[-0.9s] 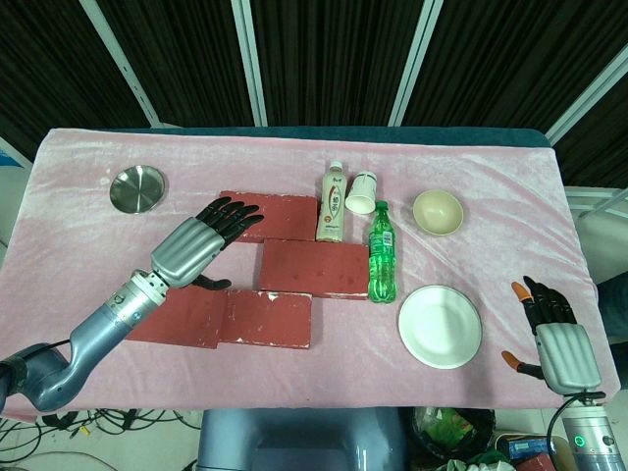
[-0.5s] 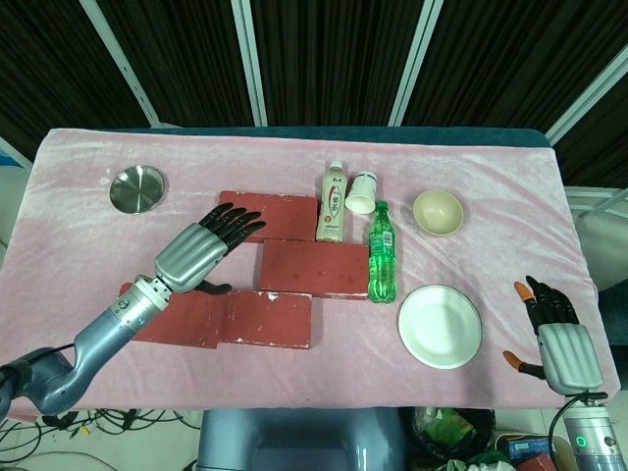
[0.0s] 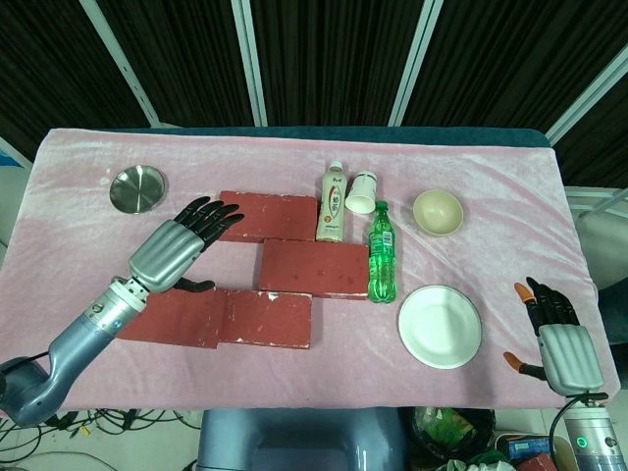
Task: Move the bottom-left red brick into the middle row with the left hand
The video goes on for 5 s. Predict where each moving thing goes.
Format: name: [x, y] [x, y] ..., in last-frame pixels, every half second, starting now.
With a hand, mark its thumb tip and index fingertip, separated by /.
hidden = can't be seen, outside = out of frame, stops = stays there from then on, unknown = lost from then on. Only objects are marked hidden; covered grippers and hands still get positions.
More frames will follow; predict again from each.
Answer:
red brick: [167, 315] [167, 315] [167, 315] [167, 315] [167, 315] [167, 315] [167, 317] [168, 316] [167, 311] [163, 299] [176, 259]
left robot hand: [214, 284]/[243, 216] [130, 308]/[149, 235] [100, 334]/[117, 261] [113, 347]/[134, 279] [132, 342]/[156, 276] [142, 340]/[166, 277] [143, 342]/[168, 279] [144, 340]/[169, 277] [146, 339]/[168, 279] [139, 326]/[160, 266] [149, 287]/[172, 226]

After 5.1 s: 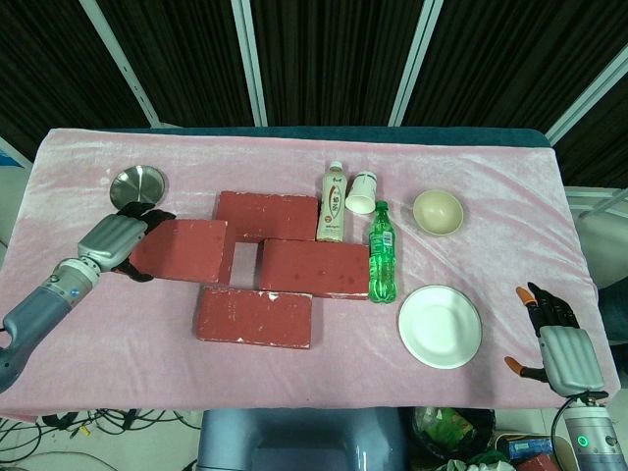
red brick: [180, 250] [201, 252] [195, 253] [198, 258] [207, 260] [213, 261] stops
left robot hand: [152, 278]/[176, 217] [178, 276]/[201, 220] [175, 278]/[195, 223] [175, 282]/[198, 228] [185, 285]/[207, 231] [192, 287]/[213, 232] [196, 288]/[216, 232] [198, 289]/[218, 230] [170, 289]/[189, 224] [106, 315]/[112, 242] [67, 346]/[57, 273]

